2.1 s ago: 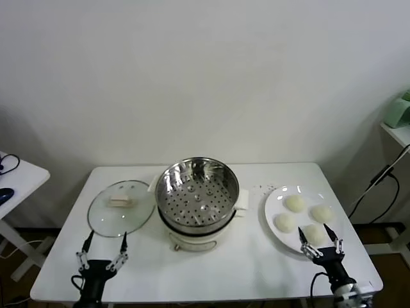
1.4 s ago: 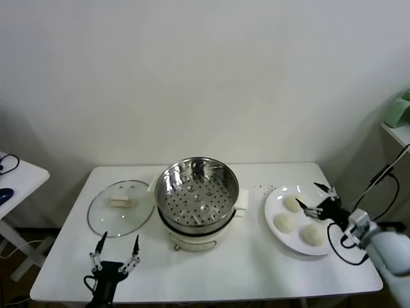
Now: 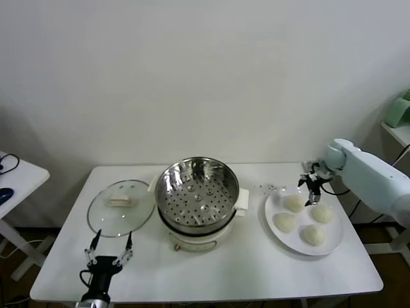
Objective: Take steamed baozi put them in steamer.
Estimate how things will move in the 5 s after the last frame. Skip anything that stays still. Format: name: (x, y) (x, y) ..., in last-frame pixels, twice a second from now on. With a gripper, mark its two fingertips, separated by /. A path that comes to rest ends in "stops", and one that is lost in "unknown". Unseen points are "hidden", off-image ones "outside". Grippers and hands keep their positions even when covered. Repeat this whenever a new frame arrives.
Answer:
white baozi: (295, 203) (295, 203) (294, 203) (292, 191) (289, 176) (255, 150) (213, 162) (205, 170) (198, 179) stops
robot's right gripper: (299, 189)/(305, 209) (295, 195)/(301, 214) (294, 196)/(299, 213) (293, 193)/(299, 209) (276, 163)/(288, 178) (236, 147)/(254, 157) (195, 163)/(216, 166) (187, 175)/(207, 176) (187, 179)/(206, 180) (189, 182)/(209, 183) (187, 179)/(210, 182)

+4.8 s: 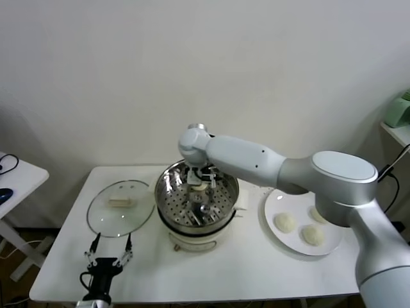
white baozi: (285, 223) (285, 223) (285, 223) (285, 223) (285, 223) (285, 223) (285, 222) (284, 220) (270, 208) (237, 185) (203, 162)
robot's left gripper: (100, 233)/(130, 233) (98, 231)/(128, 231) (102, 223)/(132, 224) (102, 226)/(132, 228) (101, 231)/(132, 233) (101, 234)/(131, 235) (101, 234)/(130, 235) (101, 235)/(130, 236) (103, 234)/(133, 235) (107, 232)/(137, 233) (110, 231)/(140, 233)
robot's right gripper: (187, 182)/(209, 184) (194, 169)/(218, 175) (242, 161)/(257, 181) (281, 187)/(290, 209) (284, 208)/(292, 230) (283, 215)/(290, 236) (281, 214)/(288, 234) (282, 213)/(288, 231) (278, 195)/(282, 212) (249, 153)/(252, 171) (197, 160)/(200, 178)

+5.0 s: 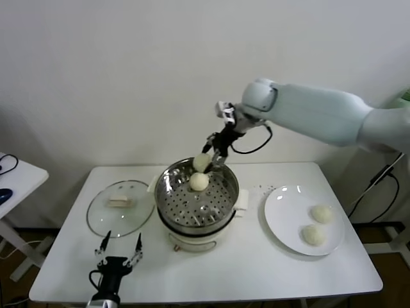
white baozi: (203, 162) (180, 187) (181, 197) (180, 200) stops
robot's right gripper: (197, 160)/(200, 178) (178, 183)/(181, 201) (178, 193)/(181, 210) (178, 194)/(181, 212) (179, 190)/(184, 211) (210, 172)/(219, 194) (274, 181)/(286, 204) (305, 212)/(316, 235) (313, 222)/(323, 245) (310, 225)/(320, 247) (311, 227)/(320, 246)

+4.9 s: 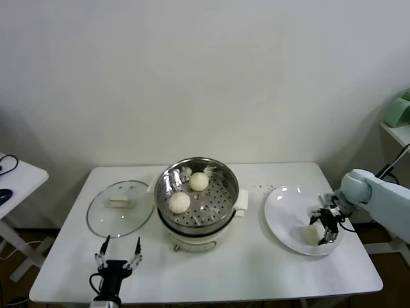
white baozi: (313, 235) (306, 218) (298, 201) (261, 198) (224, 194) (206, 202) (202, 216) stops
robot's left gripper: (110, 235)/(139, 237) (110, 235)/(139, 237) (111, 234)/(140, 236) (111, 236)/(140, 238) (111, 240)/(141, 243) (115, 238)/(144, 242) (117, 237)/(145, 241) (118, 236)/(146, 241) stops
robot's right gripper: (311, 227)/(320, 247) (311, 226)/(318, 244) (292, 192)/(302, 209) (250, 168)/(269, 176) (209, 183)/(229, 182) (191, 208)/(212, 203) (193, 218)/(213, 212) (196, 218)/(215, 213) (195, 219)/(216, 214) (191, 215)/(217, 209) (199, 183)/(225, 188)

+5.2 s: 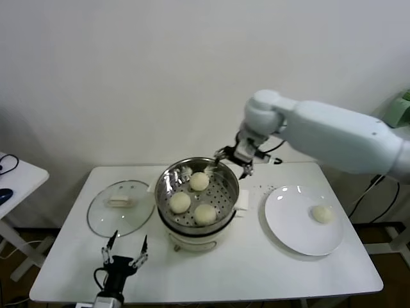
white baozi: (322, 214) (322, 214) (322, 214) (322, 214) (322, 214) (322, 214) (322, 212) (307, 190) (267, 160) (246, 164) (231, 177)
robot's left gripper: (118, 231)/(146, 236) (124, 227)/(152, 233) (121, 229)/(150, 234) (121, 230)/(149, 235) (120, 232)/(149, 237) (119, 232)/(147, 236) (120, 231)/(148, 236) (123, 231)/(151, 236) (123, 226)/(152, 231) (124, 216)/(153, 222) (123, 215)/(152, 221)
robot's right gripper: (217, 168)/(240, 181) (293, 168)/(306, 191) (329, 195)/(340, 218) (327, 201)/(336, 223) (319, 204)/(328, 225) (318, 206)/(327, 226) (319, 207)/(326, 224) (308, 189)/(312, 206) (268, 153)/(270, 170) (224, 155)/(226, 172) (214, 175)/(216, 192)

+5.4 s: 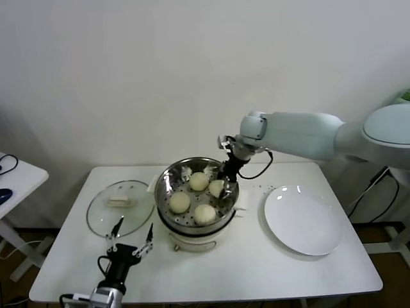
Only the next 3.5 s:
robot's left gripper: (123, 217)/(152, 223) (123, 219)/(152, 225) (124, 219)/(152, 225) (122, 219)/(151, 224) (117, 214)/(146, 219) (114, 214)/(145, 217) (112, 215)/(142, 218) (109, 215)/(139, 218)
robot's right gripper: (217, 183)/(220, 199) (220, 186)/(223, 202) (218, 184)/(221, 204) (210, 173)/(212, 193) (213, 155)/(209, 176) (232, 138)/(220, 158) (264, 148)/(244, 161) (298, 188)/(274, 193)

